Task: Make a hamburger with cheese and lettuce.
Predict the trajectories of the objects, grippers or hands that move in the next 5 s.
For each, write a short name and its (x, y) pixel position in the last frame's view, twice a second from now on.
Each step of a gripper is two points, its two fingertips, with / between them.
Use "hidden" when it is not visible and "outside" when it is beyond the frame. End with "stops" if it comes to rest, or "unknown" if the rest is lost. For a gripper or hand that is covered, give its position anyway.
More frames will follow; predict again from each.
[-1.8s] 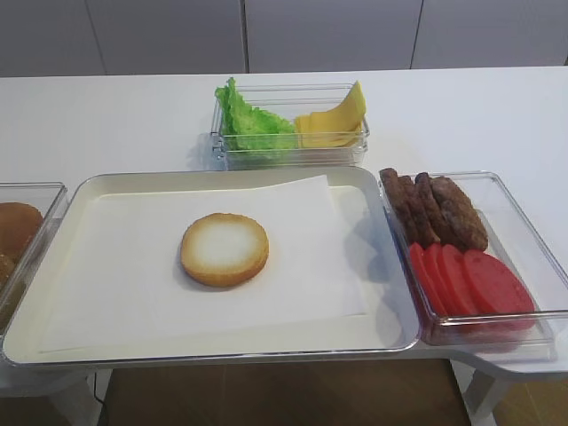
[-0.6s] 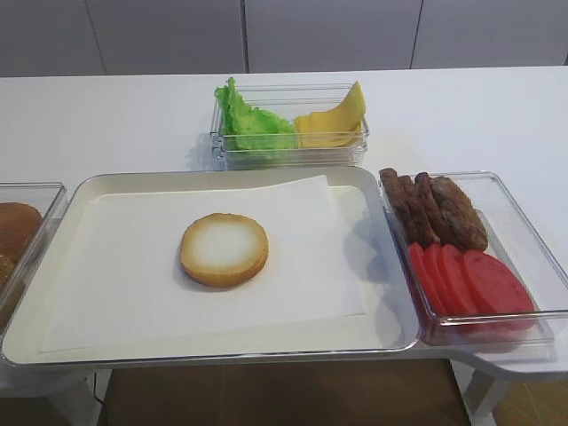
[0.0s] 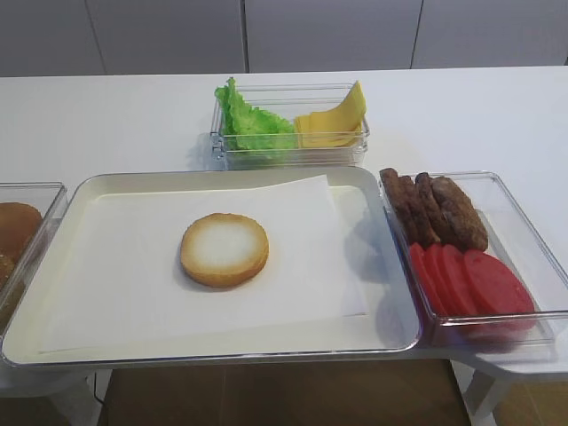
green lettuce leaf: (254, 123) (254, 123) (254, 123) (254, 123) (254, 123) (254, 123) (255, 123) (255, 123) (255, 123) (249, 112) (233, 56)
robot's right gripper: outside outside outside (271, 19)/(300, 34) (241, 44)/(267, 58) (226, 77)/(252, 88) (230, 80)/(250, 89) (236, 83)/(245, 87) (238, 83)/(240, 84) (238, 67)/(239, 68) (231, 9)/(233, 10)

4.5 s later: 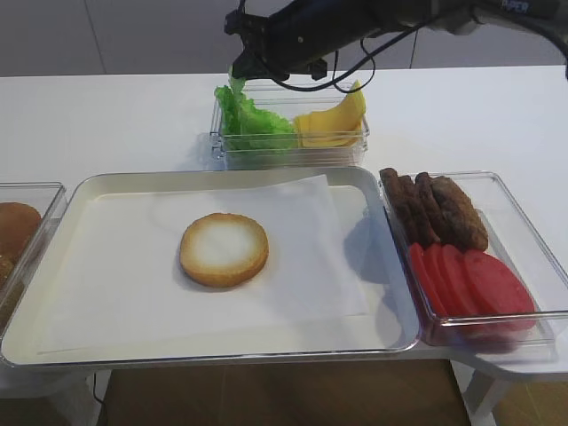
green lettuce leaf: (249, 114) (234, 58) (256, 53) (291, 112) (309, 158) (297, 169) (281, 186) (255, 219) (246, 224) (240, 225) (233, 235)
robot's right gripper: (238, 69)/(239, 70) (232, 12)/(234, 12) outside (298, 33)/(300, 34) (310, 105)/(311, 105) (276, 124)/(278, 125) (273, 148)/(275, 148) (234, 181)/(235, 181) (222, 172)/(224, 172) (221, 178)/(222, 178) (211, 179)/(223, 180)

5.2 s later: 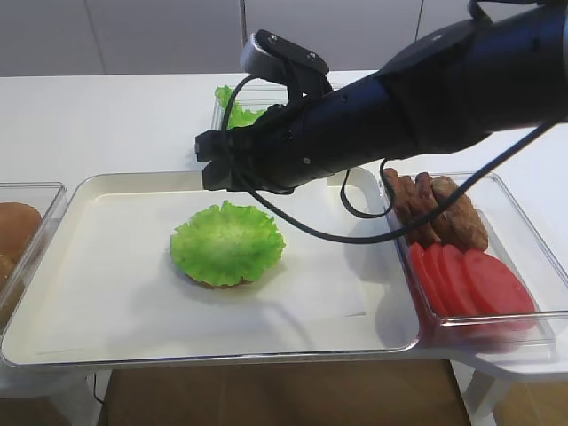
robot's right gripper: (207, 179)/(225, 181) (220, 170)/(239, 170) (276, 148)/(307, 148) (446, 137)/(481, 136) (528, 140)/outside outside outside outside stops

